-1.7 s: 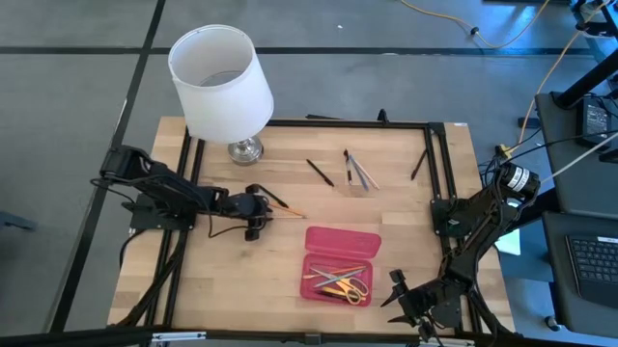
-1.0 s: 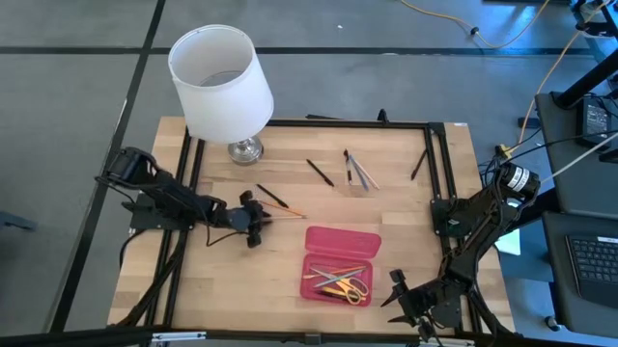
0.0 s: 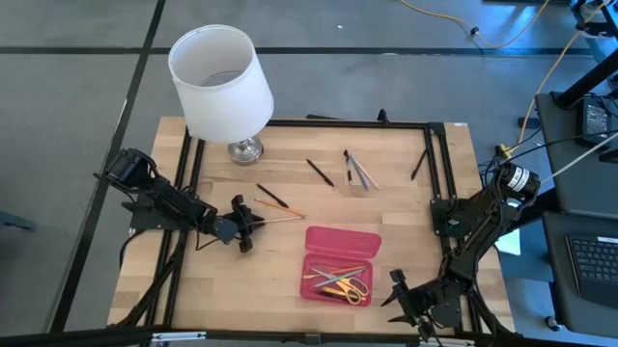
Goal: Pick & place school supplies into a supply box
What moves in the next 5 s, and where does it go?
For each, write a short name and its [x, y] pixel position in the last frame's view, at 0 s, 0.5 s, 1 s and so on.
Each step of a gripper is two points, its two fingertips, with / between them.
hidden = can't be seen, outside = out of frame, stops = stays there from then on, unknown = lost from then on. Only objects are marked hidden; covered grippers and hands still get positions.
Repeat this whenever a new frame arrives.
beige pencil: [277, 220] [279, 220] [284, 220] [291, 220] [299, 221] [321, 265] [334, 283] [335, 281] [336, 273] stops
robot's left gripper: [261, 221]/[262, 225] [262, 222]/[262, 223] [264, 226]/[264, 227] [266, 213]/[267, 214] [284, 220]/[284, 221] [312, 260]/[312, 261] [325, 286]/[324, 287] [323, 280]/[322, 282] [322, 276]/[320, 280] [311, 251]/[311, 255] [306, 242]/[306, 246]
robot's right gripper: [388, 320]/[382, 307] [388, 320]/[382, 307] [388, 319]/[382, 306] [388, 319]/[382, 306] [388, 318]/[382, 305] [391, 319]/[385, 306] [393, 322]/[387, 309] [393, 322]/[387, 309] [392, 323]/[387, 310] [395, 293]/[390, 278] [398, 214]/[400, 201]

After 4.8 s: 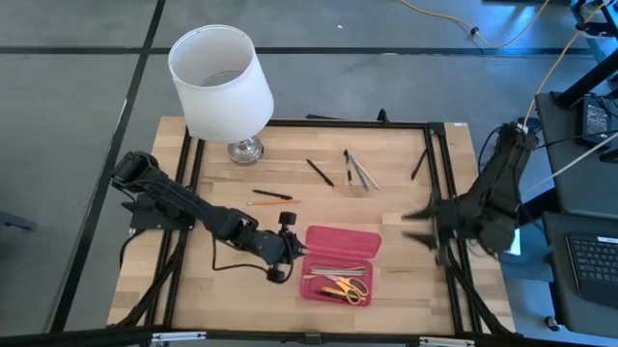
robot's left gripper: [307, 248]/[306, 252] [299, 225]/[298, 229] [291, 220]/[291, 224] [292, 220]/[291, 224] [292, 220]/[291, 223] [292, 220]/[291, 224] [292, 220]/[291, 224] [292, 220]/[291, 224] [292, 220]/[291, 223] [292, 220]/[291, 223] [289, 230]/[288, 233]
robot's right gripper: [401, 234]/[401, 220] [395, 191]/[401, 181] [409, 170]/[418, 167] [419, 151]/[429, 152] [414, 151]/[424, 154] [415, 155]/[425, 160] [412, 163]/[421, 168] [411, 164]/[419, 169] [411, 164]/[420, 169] [411, 163]/[419, 168] [414, 159]/[423, 164]

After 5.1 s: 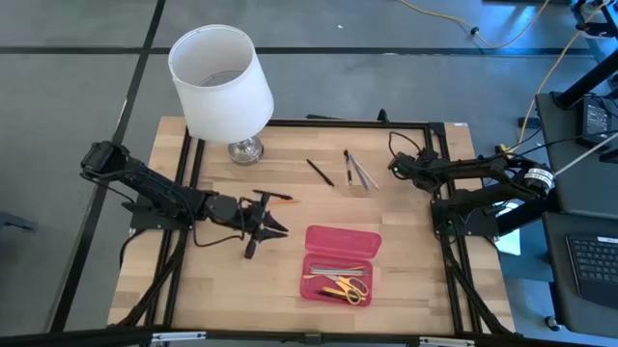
black pen: hidden hidden hidden hidden hidden [402, 147] [375, 143] [355, 202] [344, 259] [342, 276] [345, 278]
robot's right gripper: [412, 161]/[421, 166] [413, 164]/[422, 168] [415, 168]/[419, 169] [414, 168]/[416, 168] [414, 166]/[416, 166] [404, 157]/[405, 157] [378, 146]/[379, 145] [356, 207]/[357, 204] [352, 268]/[352, 266] [349, 278]/[349, 275] [348, 279]/[349, 277]

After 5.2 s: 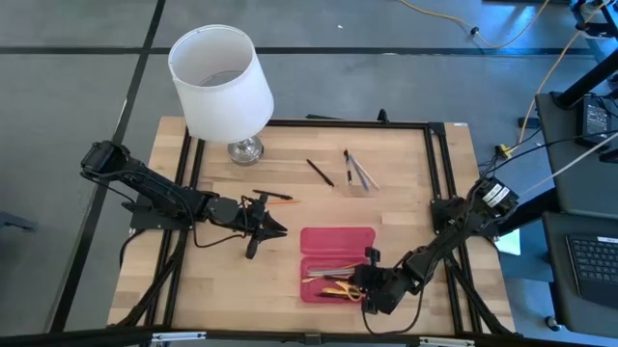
robot's left gripper: [288, 231]/[287, 234] [288, 231]/[287, 234] [288, 231]/[287, 234] [288, 230]/[287, 235] [286, 213]/[287, 225] [265, 200]/[267, 208] [260, 197]/[263, 205] [256, 199]/[259, 207] [255, 202]/[257, 206] [260, 206]/[261, 209] [260, 205]/[262, 209]
robot's right gripper: [349, 282]/[350, 279] [349, 286]/[349, 278] [376, 277]/[376, 268] [389, 260]/[388, 251] [390, 254]/[390, 246] stops

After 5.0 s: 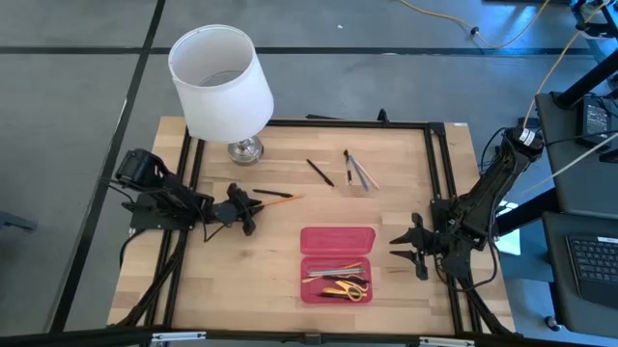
orange pencil: [277, 201] [276, 198] [277, 197] [277, 200] [285, 196] [305, 214] [327, 261] [337, 282] stops
robot's left gripper: [260, 205]/[262, 209] [260, 205]/[261, 207] [263, 206]/[263, 207] [265, 206]/[266, 207] [271, 198]/[271, 199] [293, 212]/[293, 213] [316, 255]/[315, 256] [324, 283]/[324, 284] [324, 281]/[324, 282] [320, 278]/[320, 279] [322, 275]/[321, 281]

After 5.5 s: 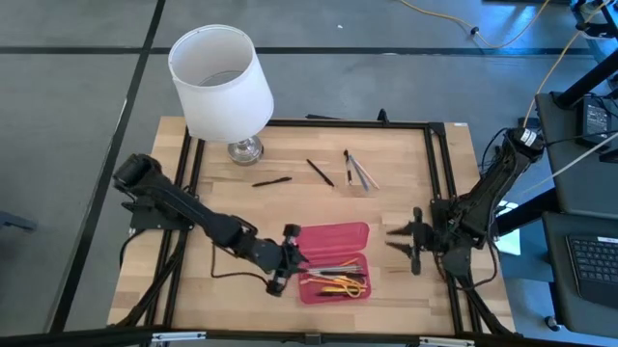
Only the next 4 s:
robot's left gripper: [311, 262]/[309, 269] [289, 235]/[289, 241] [283, 225]/[283, 231] [283, 225]/[283, 231] [283, 222]/[283, 228] [285, 214]/[285, 220] [286, 207]/[287, 213] stops
robot's right gripper: [385, 243]/[386, 234] [381, 204]/[385, 197] [385, 186]/[396, 176] [387, 186]/[398, 178] [380, 187]/[391, 177] [378, 182]/[389, 172] [373, 175]/[383, 165] [372, 174]/[382, 165] [370, 179]/[379, 169]

